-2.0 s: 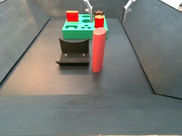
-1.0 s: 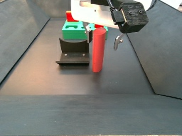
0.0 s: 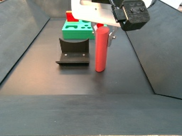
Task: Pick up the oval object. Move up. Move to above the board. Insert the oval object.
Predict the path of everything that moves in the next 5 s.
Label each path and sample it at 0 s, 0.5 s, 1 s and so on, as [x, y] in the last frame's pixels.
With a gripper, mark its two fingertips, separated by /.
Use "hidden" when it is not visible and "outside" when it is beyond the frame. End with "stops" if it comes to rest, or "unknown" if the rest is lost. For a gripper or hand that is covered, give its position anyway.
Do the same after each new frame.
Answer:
red oval peg: [102, 49] [102, 43] [106, 32] [111, 20] [112, 12] [110, 6] hidden hidden hidden hidden hidden
gripper: [97, 43]/[108, 45] [98, 39]/[109, 42] [100, 25]/[112, 28] [106, 8]/[120, 9] outside outside outside outside outside outside outside

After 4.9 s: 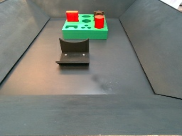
red oval peg: hidden [101, 1] [102, 2] [100, 2] [94, 3] [91, 5] [90, 7] [89, 8] [88, 8] [87, 8] [86, 8]

